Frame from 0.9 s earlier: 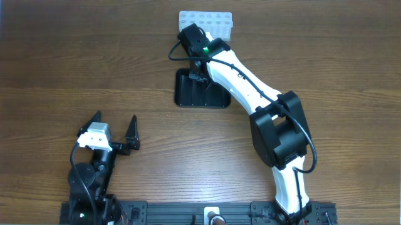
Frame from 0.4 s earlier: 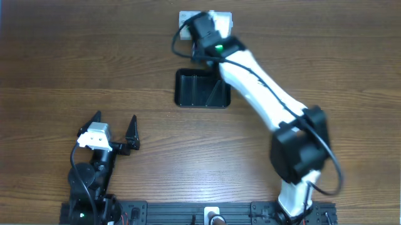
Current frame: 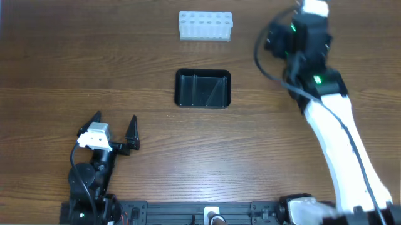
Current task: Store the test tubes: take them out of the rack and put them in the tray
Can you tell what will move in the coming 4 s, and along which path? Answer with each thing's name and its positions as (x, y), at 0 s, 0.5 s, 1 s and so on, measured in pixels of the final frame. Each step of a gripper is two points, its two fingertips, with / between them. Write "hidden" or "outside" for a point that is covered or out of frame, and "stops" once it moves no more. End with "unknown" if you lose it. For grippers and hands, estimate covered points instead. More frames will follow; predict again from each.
right gripper: (275, 26)/(313, 28) (288, 91)/(325, 96) (283, 102)/(320, 107) (278, 113)/(315, 117) (279, 112)/(318, 115) stops

